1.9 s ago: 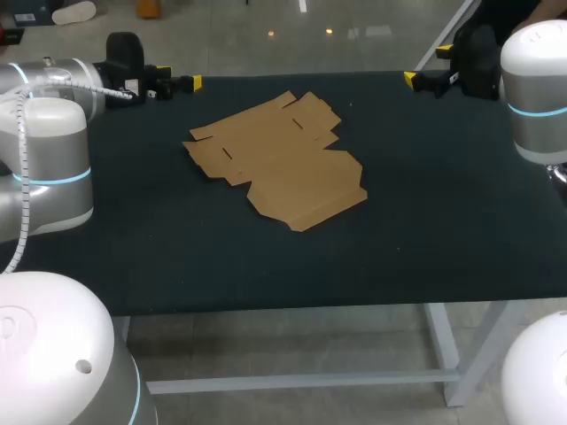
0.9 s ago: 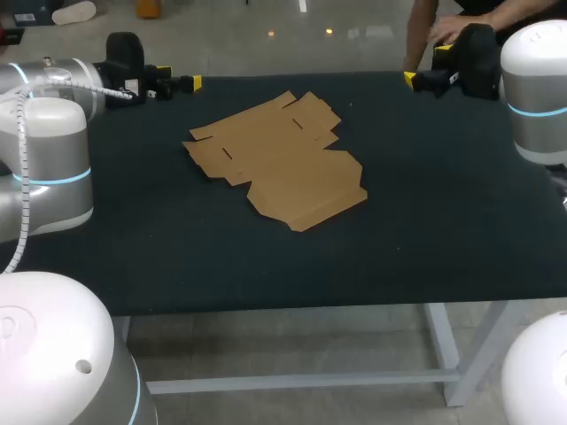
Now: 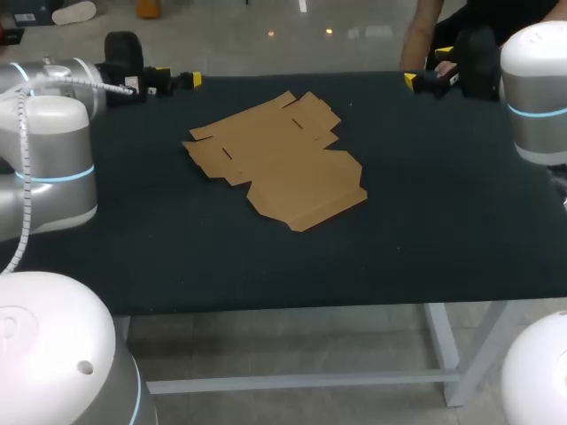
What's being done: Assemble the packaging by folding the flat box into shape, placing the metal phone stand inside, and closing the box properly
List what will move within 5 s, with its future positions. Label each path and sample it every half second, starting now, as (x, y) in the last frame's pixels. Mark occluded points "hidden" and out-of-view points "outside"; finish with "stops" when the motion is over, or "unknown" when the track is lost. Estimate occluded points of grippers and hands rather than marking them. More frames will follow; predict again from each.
robot's left gripper: (179, 76) (172, 87) (163, 104) (167, 106) (173, 117) (170, 132) (176, 133) (177, 151) (184, 156) (195, 156) (200, 157)
robot's right gripper: (428, 66) (432, 78) (442, 91) (442, 90) (441, 99) (446, 108) (436, 109) (432, 113) (427, 115) stops

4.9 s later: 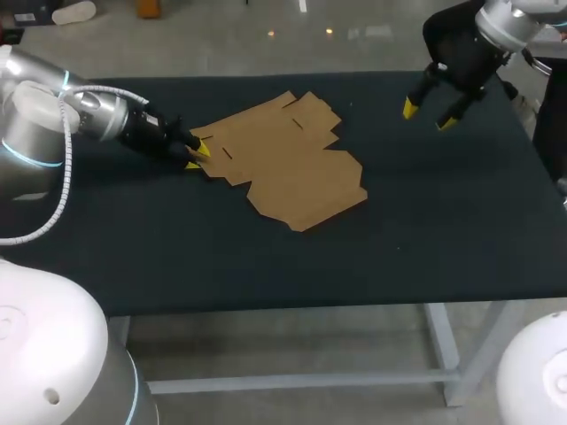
flat brown cardboard box: (280, 158) (282, 158) (281, 161) (281, 158) (280, 155) (278, 150) (275, 144) stops
robot's left gripper: (199, 158) (200, 157) (199, 160) (199, 159) (198, 160) (205, 165) (213, 169) (221, 185) (191, 175) (180, 175) (191, 175)

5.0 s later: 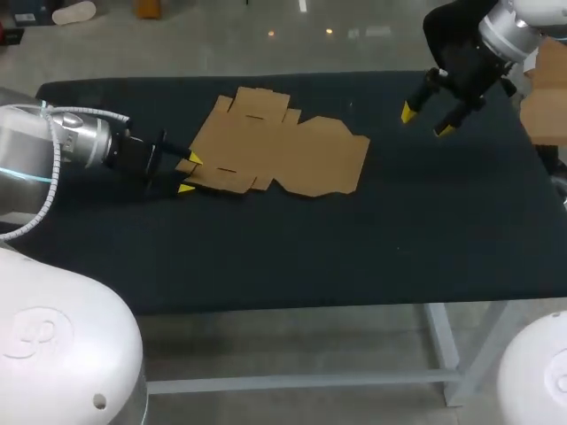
flat brown cardboard box: (274, 146) (276, 147) (282, 151) (288, 157) (281, 155) (266, 155) (263, 160) stops
robot's left gripper: (191, 175) (197, 178) (205, 181) (220, 189) (231, 195) (233, 203) (238, 208) (203, 191) (178, 178) (173, 163) (175, 159)
robot's right gripper: (426, 124) (428, 139) stops

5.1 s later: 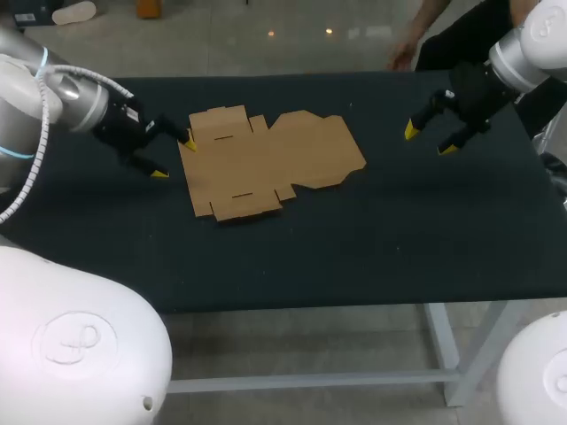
flat brown cardboard box: (263, 160) (263, 160) (263, 160) (263, 160) (264, 160) (269, 160) (275, 160) (280, 164) (281, 172) stops
robot's left gripper: (176, 158) (177, 161) (178, 166) (179, 170) (182, 171) (191, 171) (194, 169) (201, 176) (205, 192) (194, 189) (177, 166)

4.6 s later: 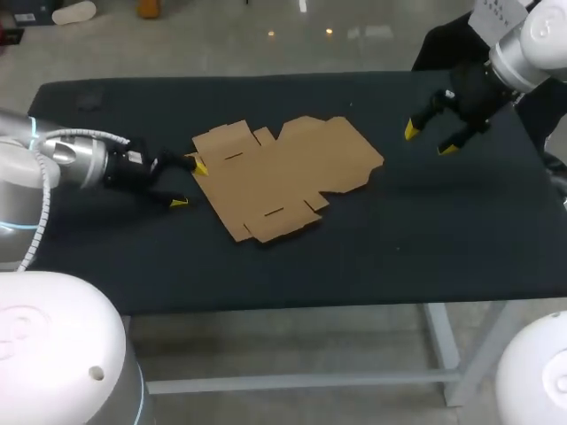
robot's left gripper: (190, 186) (178, 161) (168, 144) (165, 142) (166, 142) (168, 144) (169, 145) (167, 147) (166, 149) (164, 150) (160, 152)
robot's right gripper: (429, 142) (429, 142) (428, 155) (415, 174) (400, 182) (377, 198) (357, 214) (337, 221) (327, 219) (320, 220) (317, 219)

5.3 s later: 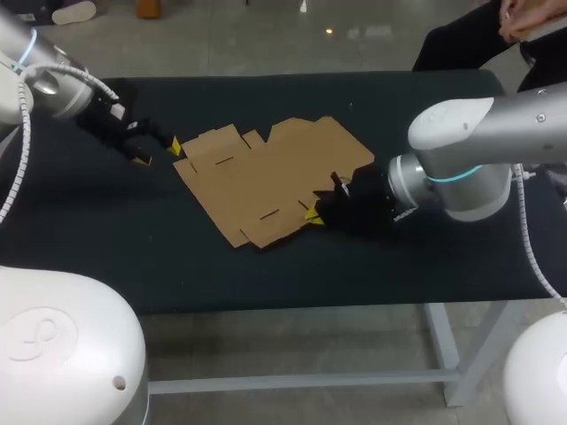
flat brown cardboard box: (273, 178) (272, 181) (273, 182) (274, 183) (274, 184) (274, 184) (273, 185) (271, 187) (269, 189) stops
robot's right gripper: (313, 219) (327, 215) (338, 211) (346, 210) (343, 219) (332, 227) (332, 225) (329, 223) (338, 219) (343, 212) (347, 210)

